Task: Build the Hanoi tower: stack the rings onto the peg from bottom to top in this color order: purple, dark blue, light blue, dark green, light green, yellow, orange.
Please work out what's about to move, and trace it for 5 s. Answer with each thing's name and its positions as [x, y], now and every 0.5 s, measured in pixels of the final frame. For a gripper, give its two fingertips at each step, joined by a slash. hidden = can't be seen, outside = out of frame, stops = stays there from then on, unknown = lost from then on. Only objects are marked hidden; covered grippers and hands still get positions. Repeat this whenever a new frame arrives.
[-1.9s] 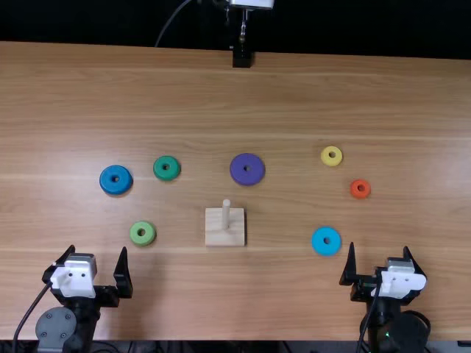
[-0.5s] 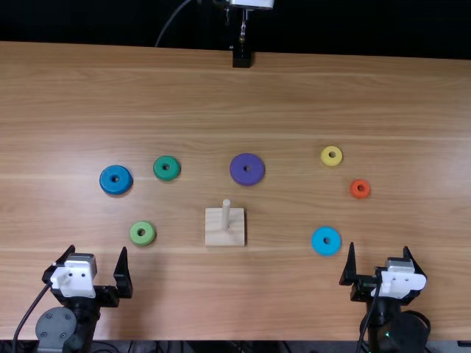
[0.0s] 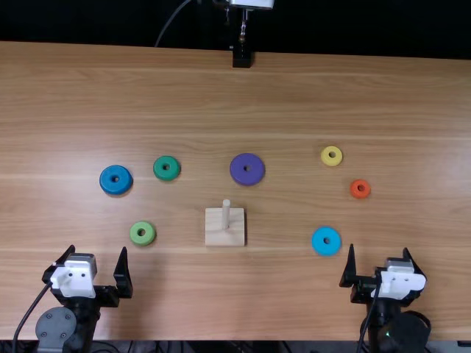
robot's right gripper: [353, 244]/[403, 247] [377, 231]/[436, 235] [329, 192]/[382, 181] [240, 170]/[284, 154] [232, 163]/[272, 152] [228, 163]/[267, 151] [228, 173]/[266, 160] [226, 169]/[264, 157] [228, 174]/[266, 161] [229, 174]/[264, 163] [231, 174]/[262, 164]

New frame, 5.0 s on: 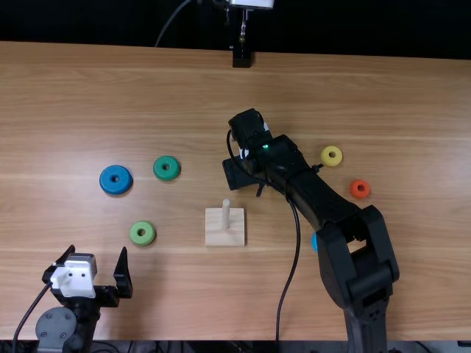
purple ring: [247, 169] [260, 163] [237, 179] [227, 188] [225, 193] [223, 197] [220, 201] [220, 202] [220, 202] [223, 199] [224, 200]
robot's right gripper: [231, 174]/[262, 164] [241, 173]/[277, 160] [219, 193]/[257, 172] [206, 204]/[243, 181] [209, 210]/[247, 190] [203, 214]/[240, 193] [203, 216]/[240, 195] [203, 216]/[240, 195] [204, 216]/[240, 194] [208, 212]/[245, 191] [206, 213]/[243, 193]

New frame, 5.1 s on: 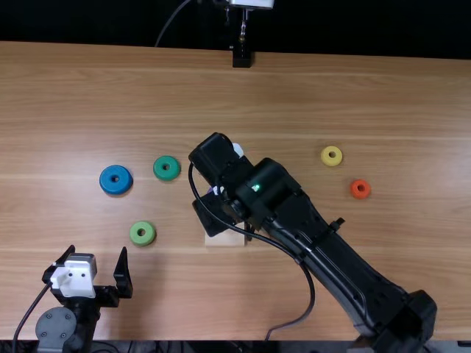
purple ring: [224, 201] hidden [229, 231] stops
robot's right gripper: [206, 214]/[242, 194] [212, 225]/[247, 205] [209, 226]/[247, 205] [200, 217]/[242, 195] [255, 149]/[309, 136] [356, 155]/[415, 154] [371, 215]/[426, 218] [353, 237]/[404, 238] [348, 241]/[396, 243] stops

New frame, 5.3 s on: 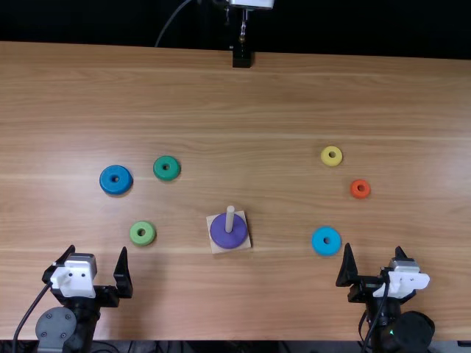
robot's left gripper: [77, 247]/[126, 249] [78, 247]/[126, 249] [30, 220]/[93, 222] [29, 185]/[84, 175] [60, 162]/[107, 156] [92, 169]/[134, 175] [100, 180]/[140, 186] [102, 181]/[139, 187] [106, 169]/[135, 174] [106, 184]/[140, 192] [155, 185]/[189, 198]

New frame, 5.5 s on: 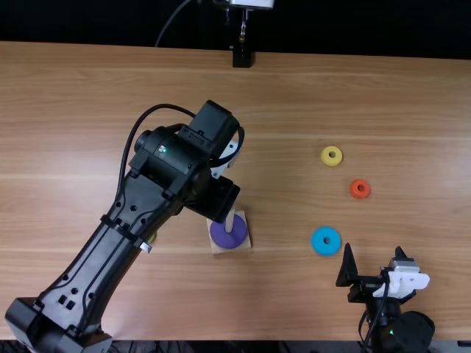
robot's left gripper: [189, 190]/[223, 206] [212, 190]/[246, 207] [212, 190]/[246, 207] [207, 199]/[241, 215] [212, 207]/[246, 223] [210, 209]/[245, 226] [205, 211]/[247, 231] [191, 176]/[238, 190] [154, 159]/[202, 164] [129, 165]/[178, 173] [63, 205]/[118, 201]

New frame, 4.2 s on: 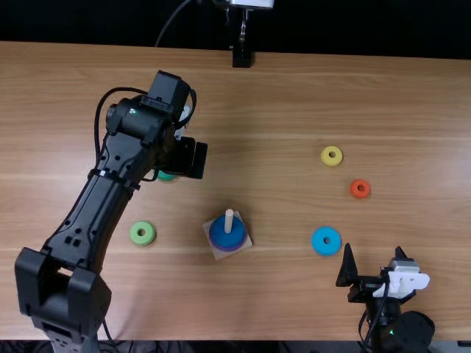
robot's left gripper: [151, 161]/[197, 167] [81, 176]/[136, 176] [61, 231]/[115, 227] [69, 244]/[119, 242] [85, 248]/[131, 250] [84, 244]/[132, 251] stops
robot's right gripper: [347, 244]/[395, 246] [347, 244]/[395, 246] [347, 245]/[395, 246] [347, 244]/[395, 246] [347, 245]/[395, 246] [347, 245]/[395, 246] [347, 245]/[395, 246] [347, 244]/[395, 246] [347, 245]/[395, 246] [348, 244]/[396, 246] [374, 227]/[430, 230]

